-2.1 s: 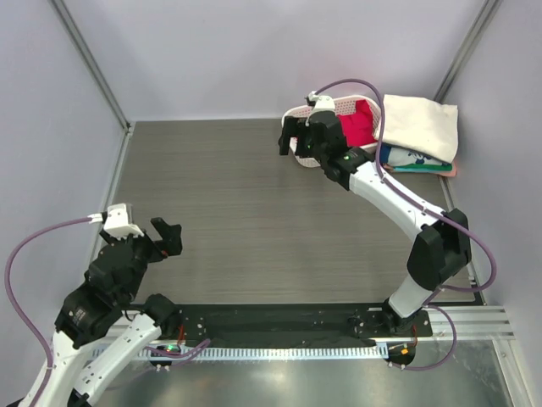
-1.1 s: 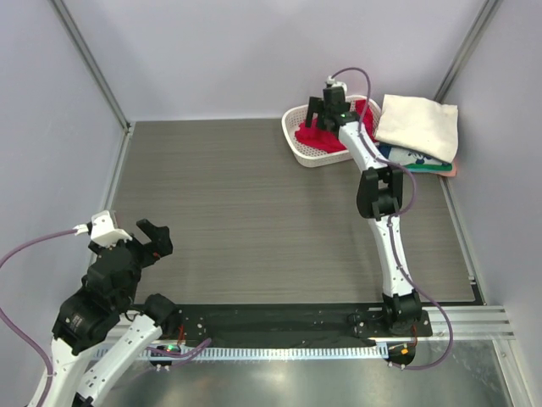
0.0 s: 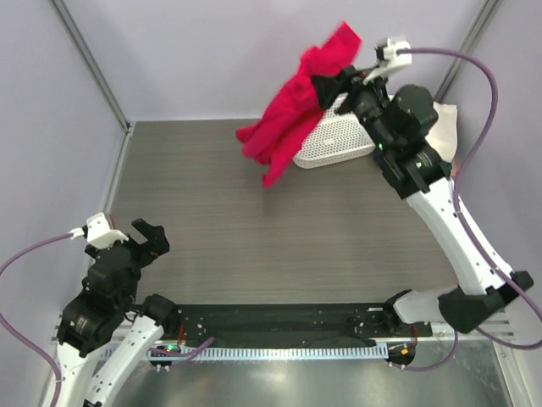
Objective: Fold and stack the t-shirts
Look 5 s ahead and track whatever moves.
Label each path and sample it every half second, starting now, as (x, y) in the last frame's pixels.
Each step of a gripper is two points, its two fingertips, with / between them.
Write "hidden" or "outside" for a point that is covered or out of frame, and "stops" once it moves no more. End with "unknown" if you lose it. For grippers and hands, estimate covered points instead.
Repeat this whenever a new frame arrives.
red t-shirt: (296, 109) (276, 215) (276, 215) (276, 215) (275, 214) (274, 213) (269, 200) (257, 166) (279, 212) stops
robot's left gripper: (131, 240)/(161, 225) (147, 232)/(179, 220) (175, 217)/(205, 207) (230, 168)/(251, 160) (244, 163)/(244, 163) (236, 168)/(236, 167) (221, 158)/(221, 158) (134, 140)/(134, 140) (139, 216)/(167, 201) (165, 215)/(187, 201) (165, 221)/(188, 208)
robot's right gripper: (307, 79)/(331, 74) (323, 204)/(352, 209) (280, 222)/(309, 221) (326, 204)/(355, 209) (324, 206)/(349, 210) (317, 189)/(334, 190) (333, 188)/(333, 188) (375, 172)/(375, 172) (349, 217)/(377, 229) (284, 181)/(312, 181) (229, 160)/(252, 154)

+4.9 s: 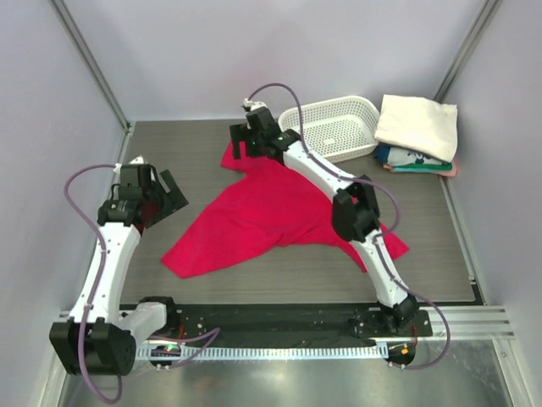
red t-shirt: (279, 212) (282, 220) (309, 252) (312, 249) (312, 249) (313, 248) (318, 243) (316, 223) (306, 156) (284, 198) (285, 212)
robot's left gripper: (163, 215)/(186, 201) (168, 226)/(191, 214) (168, 227)/(191, 215) (169, 227)/(192, 215) (172, 229)/(195, 218) (180, 239)/(199, 226) (181, 247)/(194, 236) (187, 215)/(187, 215) (98, 148)/(98, 147) (66, 174)/(66, 174) (119, 132)/(119, 132)
robot's right gripper: (233, 154)/(258, 149) (250, 175)/(274, 173) (288, 237)/(316, 236) (289, 204)/(310, 203) (297, 226)/(311, 225) (315, 224)/(315, 224) (344, 200)/(345, 200) (357, 186)/(357, 186) (420, 112)/(420, 113) (455, 148)/(456, 148) (400, 109)/(402, 110)

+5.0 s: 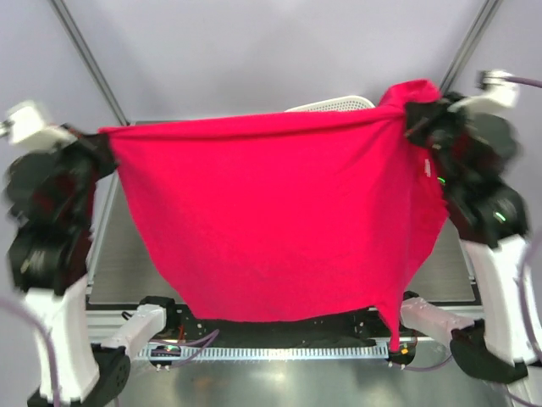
red t-shirt: (284, 209) (301, 239) (301, 239) (300, 237) (298, 216) (296, 215) (295, 214) (294, 213) (288, 212) (280, 215) (279, 215)
robot's left gripper: (109, 131)/(109, 131) (150, 192)/(179, 179) (193, 228)/(215, 217) (217, 230)/(236, 221) (196, 193)/(212, 182) (180, 191)/(199, 178) (182, 265)/(199, 248) (198, 268)/(208, 257) (175, 240)/(175, 240) (174, 238)/(175, 237) (174, 235)/(174, 234)
robot's right gripper: (409, 104)/(409, 104) (365, 182)/(396, 195) (333, 201)/(360, 210) (328, 208)/(354, 215) (324, 173)/(348, 181) (334, 175)/(361, 183) (353, 224)/(379, 238) (357, 228)/(381, 246) (350, 242)/(374, 260) (325, 267)/(352, 279) (326, 302)/(350, 308)

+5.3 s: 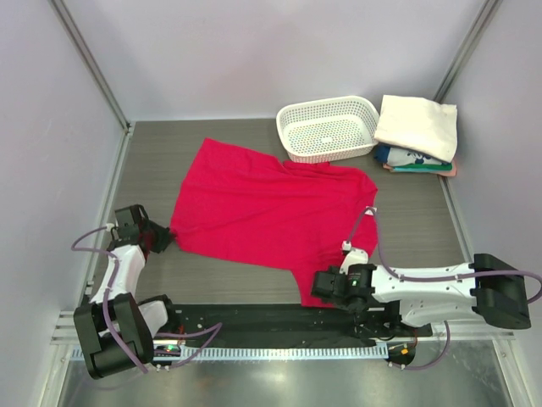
red t-shirt: (279, 215) (277, 214) (275, 206) (276, 197) (277, 197) (277, 197) (277, 197) (276, 194) (276, 191) (278, 210) (277, 235)
robot's left gripper: (174, 235)/(174, 235) (173, 237)/(173, 237) (166, 218)/(166, 218) (174, 196)/(174, 196) (176, 185)/(194, 168) (172, 233)/(187, 214) (175, 223)/(186, 207) (181, 204)/(181, 204) (134, 150)/(134, 150) (159, 234)/(159, 234) (156, 266)/(170, 243)
robot's right gripper: (328, 298)/(347, 303) (338, 292)/(339, 292) (334, 252)/(334, 252) (354, 213)/(354, 213) (356, 188)/(382, 200) (355, 242)/(376, 258) (358, 244)/(371, 254) (363, 228)/(364, 228) (384, 149)/(385, 149) (381, 239)/(381, 240) (375, 244)/(396, 265)

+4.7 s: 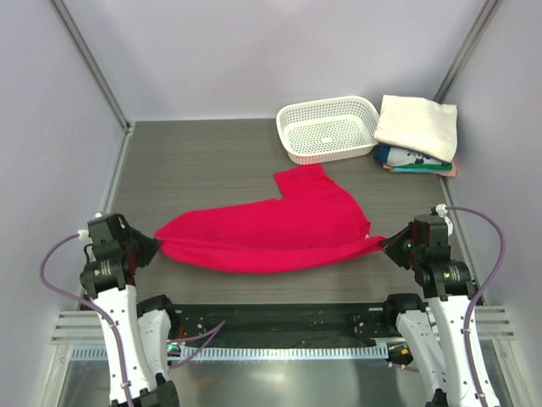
red t-shirt: (279, 228) (275, 242) (277, 235) (279, 228) (281, 222) (281, 222) (281, 222) (280, 223) stops
robot's left gripper: (159, 243)/(160, 242) (143, 256)/(161, 231) (165, 251)/(180, 229) (177, 246)/(192, 226) (189, 194)/(206, 179) (166, 224)/(182, 208) (169, 245)/(180, 231) (171, 235)/(173, 233) (151, 245)/(166, 225) (157, 220)/(174, 202) (166, 195)/(181, 180)
robot's right gripper: (382, 244)/(383, 245) (382, 230)/(403, 250) (334, 210)/(355, 221) (329, 208)/(348, 221) (342, 203)/(358, 221) (338, 198)/(357, 213) (340, 199)/(360, 213) (341, 201)/(361, 214) (340, 202)/(361, 216) (340, 185)/(361, 197) (323, 170)/(342, 176)

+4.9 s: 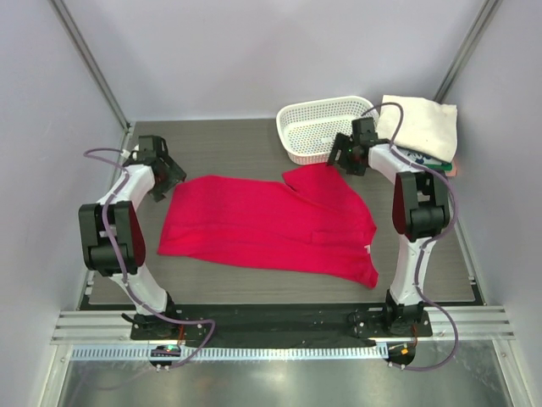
red t-shirt: (276, 224) (276, 224) (276, 224) (277, 223) (274, 226) (272, 232) (273, 239) (273, 240) (251, 232) (239, 233) (238, 233)
robot's left gripper: (165, 195)/(181, 180) (169, 196)/(182, 182) (180, 183)/(191, 171) (203, 185)/(203, 185) (189, 165)/(189, 165) (182, 188)/(182, 188) (148, 212)/(168, 190) (194, 209)/(215, 197) (207, 237)/(224, 225) (239, 281)/(257, 271) (233, 255)/(259, 247)
robot's right gripper: (327, 165)/(347, 172) (319, 169)/(331, 171) (321, 170)/(322, 170) (318, 167)/(319, 167) (327, 168)/(328, 168) (351, 192)/(351, 192) (357, 216)/(376, 231) (326, 231)/(349, 246) (272, 199)/(296, 208) (210, 168)/(231, 170) (229, 134)/(249, 135)

